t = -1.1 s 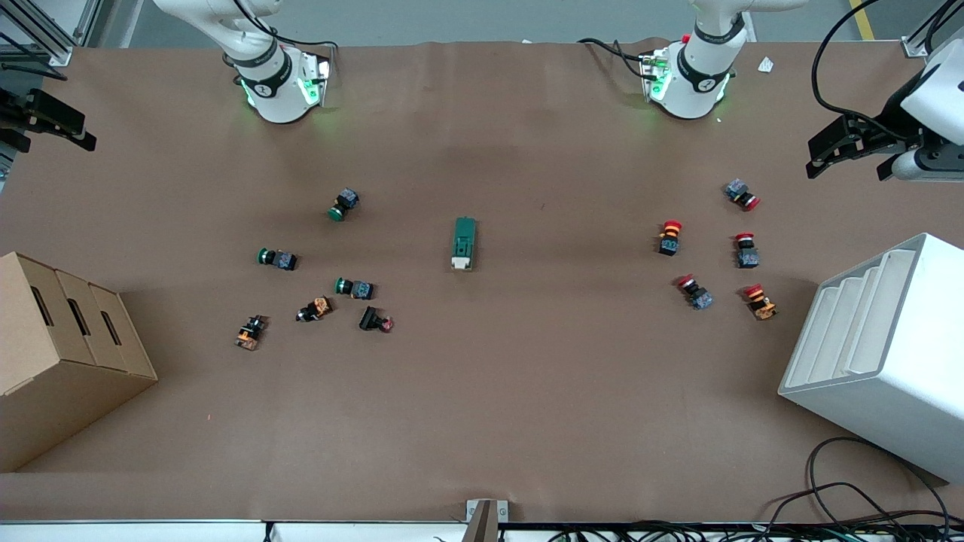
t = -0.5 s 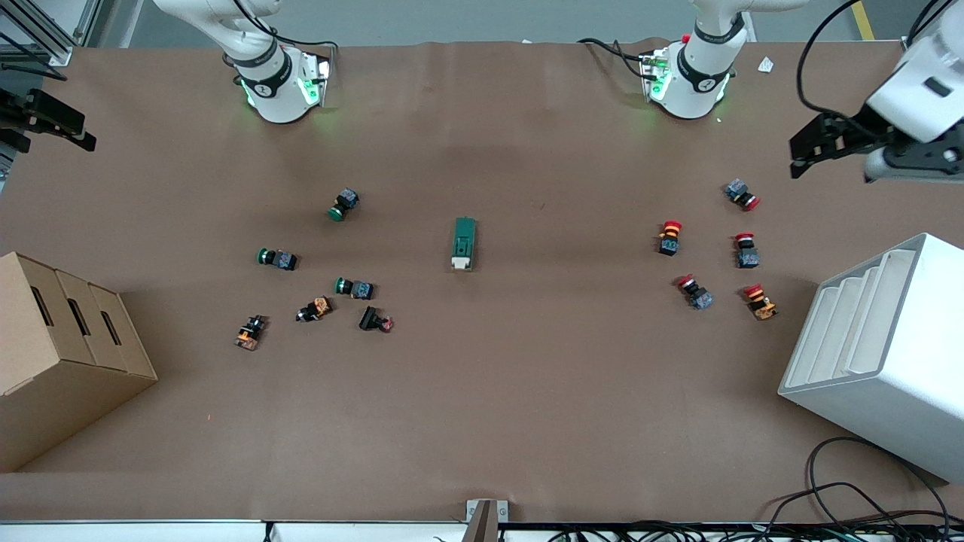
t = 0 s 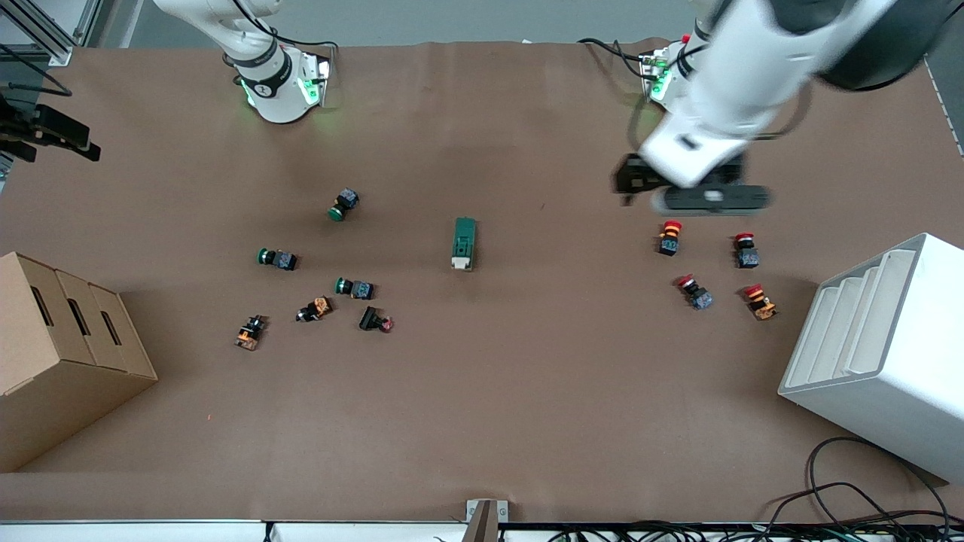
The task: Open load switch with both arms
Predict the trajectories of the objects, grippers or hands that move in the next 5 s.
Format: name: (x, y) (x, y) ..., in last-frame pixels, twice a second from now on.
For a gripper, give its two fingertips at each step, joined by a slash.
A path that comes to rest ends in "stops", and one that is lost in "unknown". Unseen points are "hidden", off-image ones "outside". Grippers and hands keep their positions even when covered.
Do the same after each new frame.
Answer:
robot's left gripper: (627, 201)/(685, 200) (498, 205)/(546, 193) (450, 209)/(488, 195) (444, 214)/(480, 206) (450, 217)/(486, 215) stops
robot's right gripper: (37, 156)/(97, 155) (71, 213)/(126, 213) (152, 221)/(200, 240) (298, 231)/(327, 269) (411, 257)/(426, 297) (453, 247)/(463, 284) (454, 229)/(465, 267) (449, 217)/(461, 254) (451, 204)/(463, 242) (450, 195)/(462, 231) (437, 202)/(453, 238)

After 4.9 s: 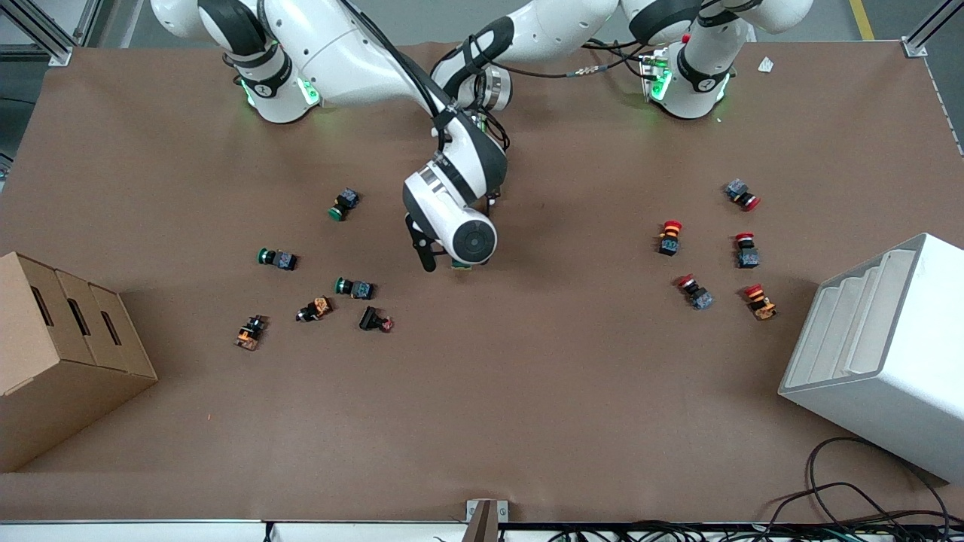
robot's left gripper: (451, 216)/(486, 216) (450, 211)/(486, 206) (439, 212)/(480, 200) (496, 253)/(544, 233) (617, 275)/(670, 255) (731, 238)/(792, 229) (783, 201)/(847, 198) (789, 187)/(854, 188) (789, 181)/(853, 184) (790, 177)/(855, 180) (781, 175)/(843, 180)
robot's right gripper: (443, 200)/(457, 235) (365, 231)/(394, 265) (251, 288)/(297, 308) (132, 307)/(186, 310) (73, 304)/(132, 304) (60, 307)/(121, 307) (71, 302)/(129, 301) (61, 278)/(123, 276) (48, 242)/(110, 240) (44, 204)/(108, 200) (37, 178)/(102, 174)

